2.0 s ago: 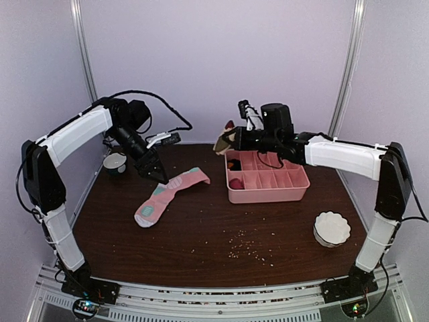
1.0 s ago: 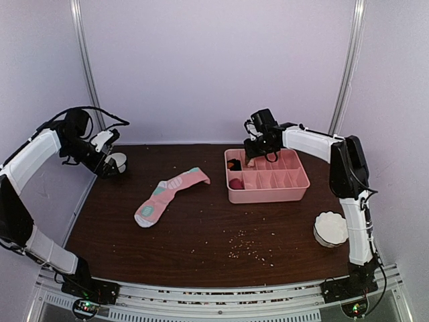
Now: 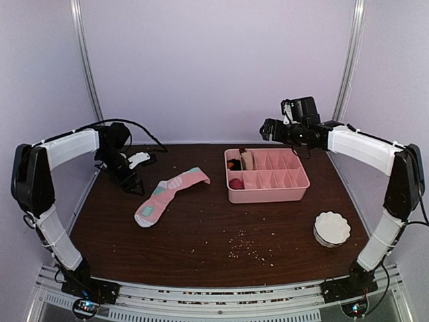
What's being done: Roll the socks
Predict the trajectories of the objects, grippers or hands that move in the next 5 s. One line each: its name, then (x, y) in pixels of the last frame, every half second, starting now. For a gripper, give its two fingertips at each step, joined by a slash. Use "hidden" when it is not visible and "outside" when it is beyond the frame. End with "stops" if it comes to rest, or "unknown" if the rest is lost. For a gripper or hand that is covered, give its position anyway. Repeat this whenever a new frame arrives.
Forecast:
pink divided tray: (266, 175) (266, 175) (266, 175) (267, 175) (268, 176) (269, 176) (269, 177) (270, 180) (261, 194) (256, 206) (249, 203)
beige rolled sock: (247, 160) (247, 161) (247, 162) (248, 163) (249, 164) (250, 164) (251, 165) (251, 168) (239, 185) (234, 200) (229, 197)
black rolled sock: (234, 164) (234, 164) (234, 164) (235, 165) (236, 165) (237, 165) (237, 166) (237, 169) (225, 188) (219, 205) (215, 202)
maroon rolled sock: (236, 184) (236, 184) (236, 184) (237, 185) (238, 185) (239, 185) (239, 187) (238, 190) (234, 211) (234, 231) (231, 227)
robot's left gripper: (137, 183)/(144, 194) (140, 198)/(145, 208) (140, 200)/(145, 211) (138, 204)/(142, 214) (140, 206)/(144, 215) (142, 207)/(145, 215) (144, 204)/(147, 210) (145, 195)/(148, 202) (145, 189)/(148, 196) (147, 194)/(149, 200) (147, 196)/(150, 203)
robot's right gripper: (259, 131)/(282, 136) (250, 144)/(255, 145) (248, 151)/(253, 151) (251, 155)/(253, 155) (255, 161)/(258, 162) (250, 150)/(263, 152) (256, 157)/(269, 159) (261, 186)/(264, 186) (261, 207)/(262, 207) (260, 227)/(260, 227) (257, 218)/(257, 218)

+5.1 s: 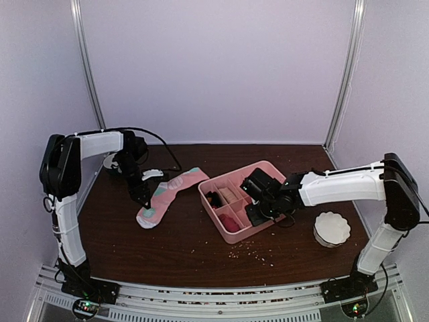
pink patterned sock: (168, 194) (168, 195) (165, 200) (165, 201) (165, 200) (171, 186) (166, 193) (190, 200) (191, 211) (187, 208) (193, 188)
pink divided tray: (247, 201) (266, 177) (265, 170) stops
beige rolled sock: (228, 195) (247, 167) (247, 160) hidden hidden hidden (247, 160) (247, 160) (247, 160) hidden (247, 160)
black rolled sock: (214, 199) (234, 169) (234, 160) hidden hidden (234, 160) (234, 160) (234, 160) (234, 160) hidden (234, 160)
maroon rolled sock: (229, 223) (241, 189) (237, 179) hidden hidden (237, 178) (237, 178) (237, 178) hidden hidden hidden
robot's left gripper: (148, 201)/(150, 208) (149, 212)/(150, 219) (146, 220)/(146, 220) (139, 205)/(142, 214) (136, 225)/(139, 230) (141, 198)/(141, 198) (148, 178)/(148, 178) (167, 170)/(167, 170) (166, 186)/(165, 186) (163, 169)/(163, 170) (173, 136)/(173, 136)
robot's right gripper: (256, 213)/(256, 213) (266, 188)/(267, 188) (256, 173)/(268, 171) (215, 175)/(234, 168) (220, 188)/(237, 181) (230, 193)/(245, 187) (233, 192)/(250, 185) (239, 199)/(256, 192) (223, 210)/(239, 201) (199, 194)/(208, 175) (198, 204)/(201, 187)

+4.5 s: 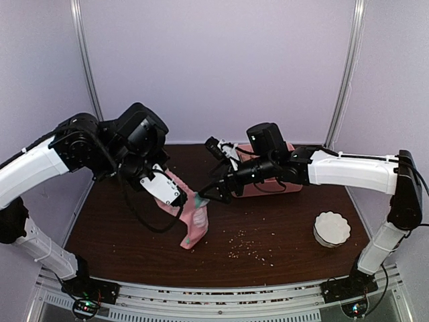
pink patterned sock: (187, 207) (193, 187) (191, 175) (187, 176) (186, 173) (188, 182) (189, 192) (191, 203) stops
robot's left gripper: (165, 166)/(164, 166) (174, 133)/(173, 134) (165, 109)/(165, 110) (163, 120)/(163, 121) (164, 119)/(163, 120) (164, 137)/(164, 138) (171, 167)/(171, 168) (175, 173)/(174, 173) (174, 149)/(175, 173) (178, 184)/(180, 205) (182, 197)/(185, 211)
robot's right gripper: (199, 195)/(208, 176) (198, 205)/(201, 189) (207, 227)/(210, 219) (211, 200)/(224, 186) (193, 203)/(199, 191) (200, 217)/(201, 217) (200, 231)/(203, 232) (202, 229)/(207, 233) (198, 225)/(202, 226) (196, 224)/(199, 225) (191, 229)/(194, 230)

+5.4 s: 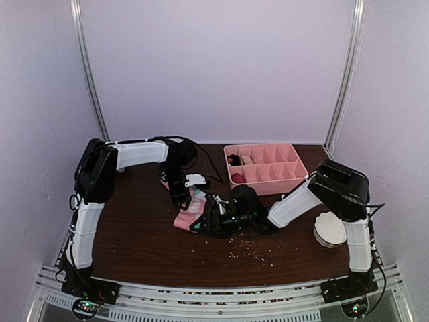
pink patterned sock: (188, 203) (189, 206) (192, 214) (192, 214) (192, 213) (190, 212) (189, 211) (192, 208) stops
robot's left gripper: (183, 197)/(186, 210) (185, 205)/(188, 213) (186, 207)/(189, 216) (177, 187)/(183, 204) (185, 201)/(190, 216) (188, 199)/(194, 215) (189, 199)/(196, 214) (190, 199)/(198, 212) (176, 178)/(181, 198) (167, 199)/(167, 221) (177, 192)/(178, 217)
robot's right gripper: (190, 228)/(201, 233) (197, 225)/(215, 228) (212, 221)/(230, 227) (211, 234)/(229, 237) (192, 243)/(205, 240) (189, 247)/(200, 243) (188, 232)/(196, 233) (191, 221)/(191, 221) (202, 229)/(202, 230) (194, 220)/(194, 220) (192, 216)/(192, 217)

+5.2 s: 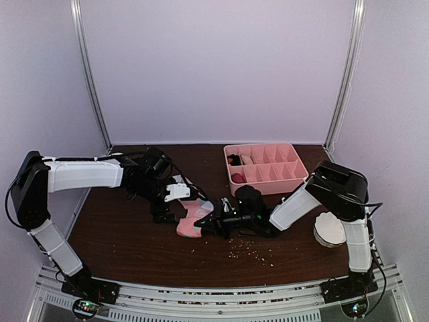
pink patterned sock: (194, 208) (196, 209) (193, 205) (196, 207) (195, 205) (195, 204) (196, 203) (196, 203) (207, 213) (210, 218) (204, 211)
robot's left gripper: (178, 197)/(177, 222) (180, 210)/(178, 234) (185, 208)/(181, 231) (190, 215)/(188, 226) (190, 223)/(189, 227) (193, 219)/(193, 220) (195, 213)/(195, 213) (196, 209)/(196, 210) (187, 208)/(190, 219) (183, 190)/(190, 206) (152, 155)/(165, 173)
robot's right gripper: (196, 224)/(196, 225) (202, 232)/(203, 233) (195, 220)/(195, 221) (200, 226)/(200, 226) (196, 220)/(196, 220) (195, 211)/(196, 217) (199, 215)/(201, 220) (202, 215)/(202, 217) (216, 240)/(217, 241) (218, 249)/(221, 251) (224, 249)/(236, 247)

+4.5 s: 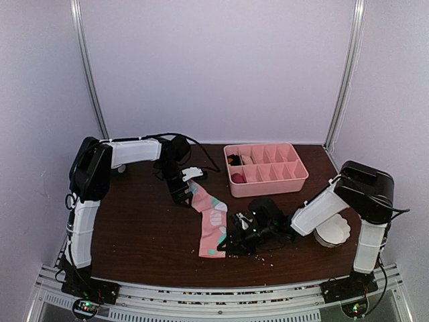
pink patterned sock: (210, 218) (203, 211) (203, 211) (203, 211) (202, 208) (201, 206) stops
robot's left gripper: (183, 190)/(190, 206) (152, 155)/(165, 173) (153, 174)/(162, 189) (157, 186)/(160, 202) (156, 190)/(156, 209) (173, 218)/(166, 240) (189, 231)/(182, 246) (191, 225)/(186, 238) (193, 230)/(188, 242) (193, 234)/(193, 237) (192, 235)/(192, 235)
robot's right gripper: (218, 249)/(221, 251) (224, 249)/(236, 247) (227, 248)/(234, 232) (212, 256)/(213, 244) (214, 249)/(214, 248) (205, 241)/(206, 241) (204, 235)/(205, 235) (205, 234)/(205, 234) (206, 235)/(206, 235) (202, 229)/(202, 229) (212, 227)/(222, 228)

